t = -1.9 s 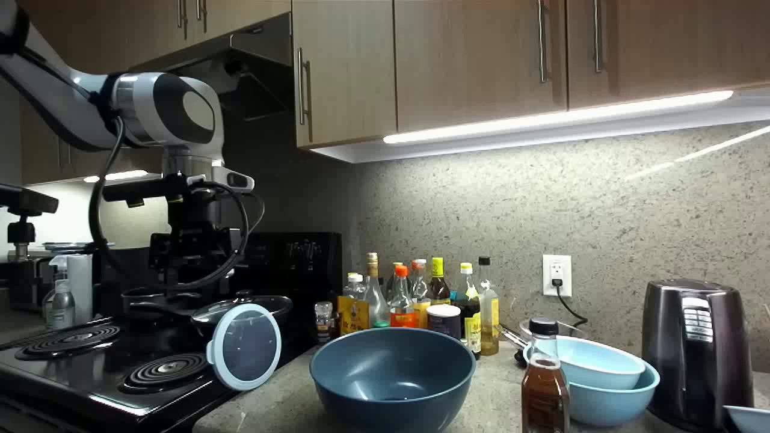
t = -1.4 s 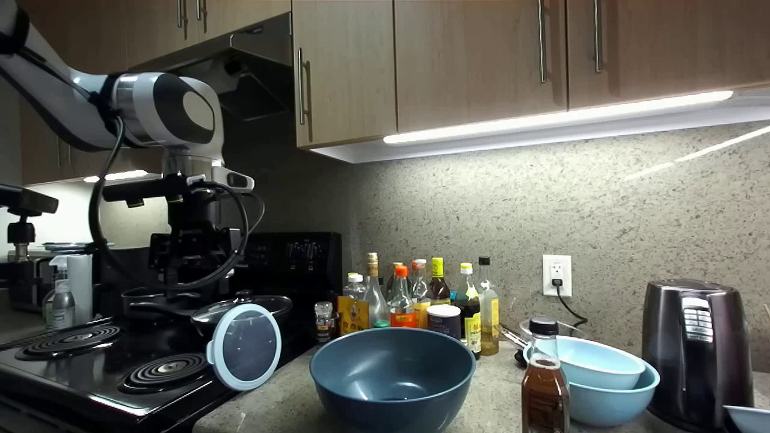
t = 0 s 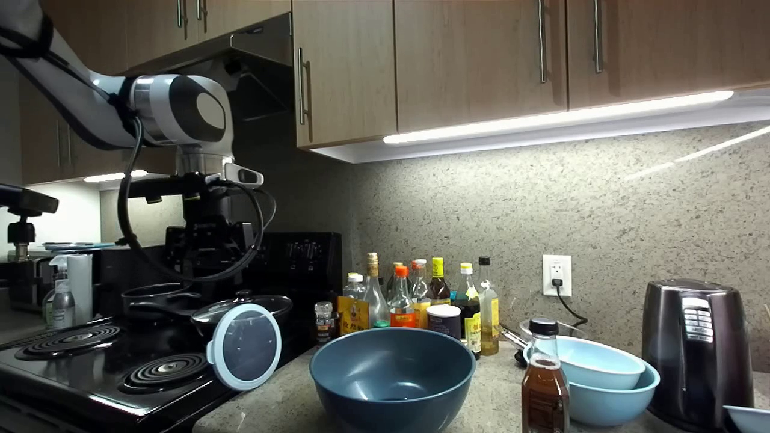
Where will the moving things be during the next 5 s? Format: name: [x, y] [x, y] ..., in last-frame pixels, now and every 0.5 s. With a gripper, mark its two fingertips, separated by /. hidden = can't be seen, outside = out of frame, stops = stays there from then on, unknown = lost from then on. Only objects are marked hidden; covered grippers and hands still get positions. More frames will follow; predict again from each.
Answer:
gripper: [235, 284]/[189, 286] [263, 283]/[221, 283] [264, 284]/[222, 284] [261, 280]/[222, 279] [255, 294]/[219, 292] [259, 298]/[223, 295] [260, 300]/[224, 298] [257, 309]/[222, 305] [252, 323]/[223, 316] [245, 324]/[231, 321] [254, 318]/[250, 317]

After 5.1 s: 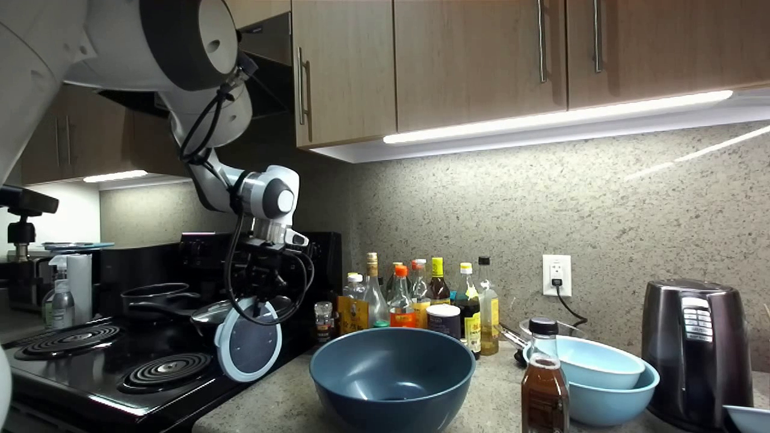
round clear lid with light blue rim: [249, 339] [245, 312] [265, 293] [285, 285] [263, 285] [247, 286] [242, 286] [259, 289] [281, 293] [297, 293] [316, 286]
gripper: [255, 316]/[252, 316] [255, 291]/[253, 291] [266, 272]/[264, 272] [288, 263]/[287, 263] [265, 266]/[264, 266] [250, 267]/[248, 267] [247, 267]/[246, 267] [253, 268]/[252, 268] [285, 275]/[284, 275] [298, 277]/[297, 277] [315, 265]/[315, 265]

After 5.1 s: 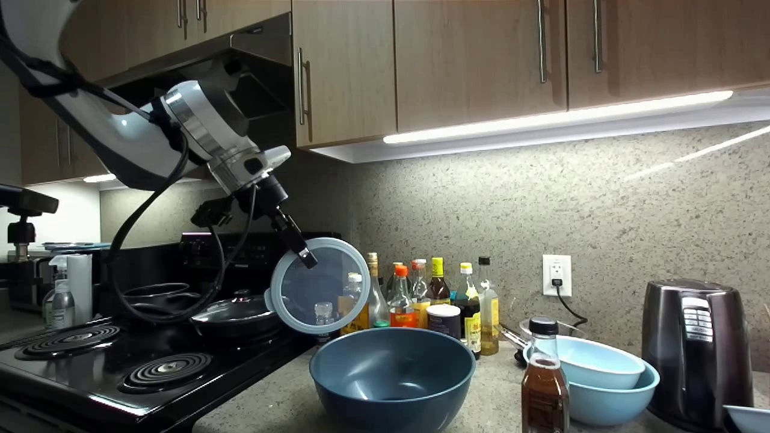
round clear lid with light blue rim: [319, 285] [317, 287] [322, 291] [347, 307] [372, 324] [375, 348] [375, 373] [376, 396] [380, 402] stops
gripper: [314, 265]/[314, 264] [311, 265]/[311, 265] [318, 270]/[318, 269] [348, 280]/[348, 280] [369, 301]/[369, 300] [369, 303]/[370, 302] [369, 303]/[370, 302] [369, 304]/[370, 301] [368, 304]/[370, 295] [366, 301]/[369, 290] [371, 303]/[375, 291]

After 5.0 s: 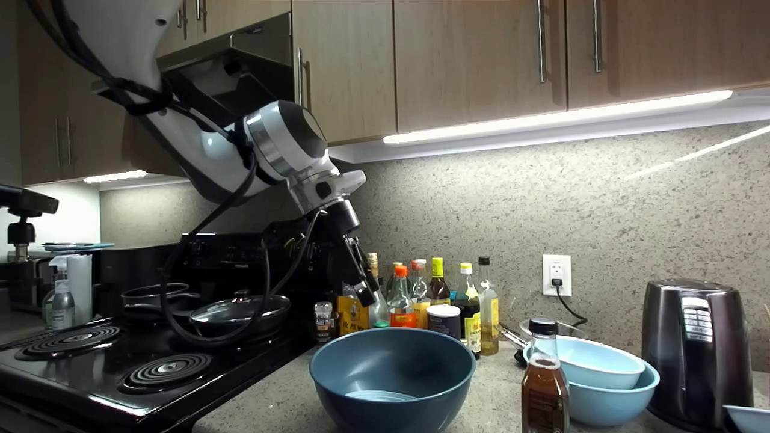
gripper: [371, 303]/[375, 291] [409, 329]/[427, 309] [417, 335]/[439, 314] [409, 329]/[437, 310] [433, 303]/[464, 288] [434, 308]/[466, 294] [450, 336]/[480, 323] [472, 333]/[483, 316] [478, 332]/[479, 316] [491, 334]/[481, 318] [494, 335]/[479, 320]

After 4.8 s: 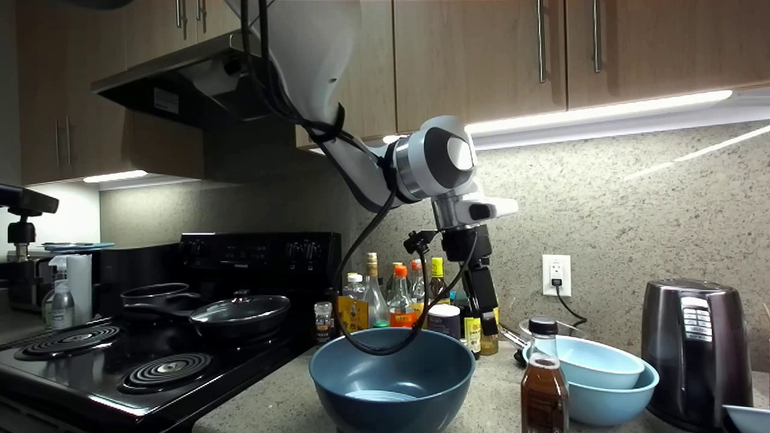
gripper: [491, 334]/[480, 318] [494, 341]/[477, 323] [498, 343]/[481, 325] [515, 365]/[502, 341] [521, 370]/[509, 345] [537, 355]/[523, 331] [538, 354]/[524, 329] [543, 363]/[529, 338] [548, 365]/[535, 346] stops

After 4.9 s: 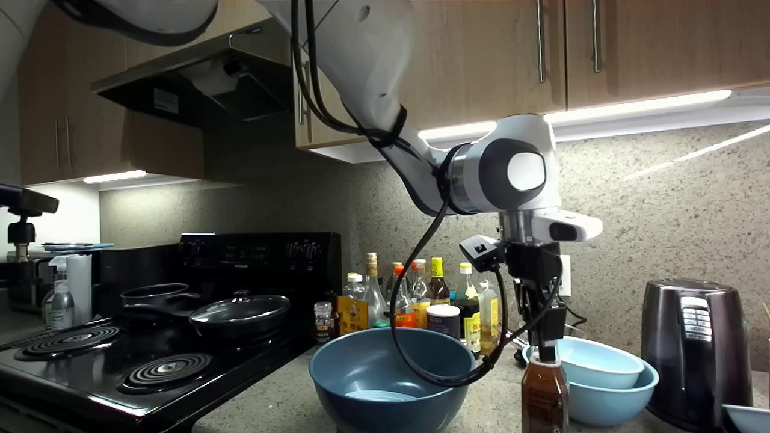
black-capped bottle of amber liquid: [545, 387] [543, 377] [540, 375] [537, 374] [531, 365] [516, 338] [500, 310] [483, 293] [465, 300] [450, 310] [439, 320]
gripper: [547, 360]/[537, 347] [545, 346]/[535, 334] [538, 335]/[528, 323] [542, 331]/[533, 319] [529, 328]/[521, 317] [521, 283]/[513, 275] [503, 259]/[497, 252] [478, 249]/[474, 244] [459, 255]/[455, 251] [443, 266]/[440, 263] [434, 276]/[430, 273]

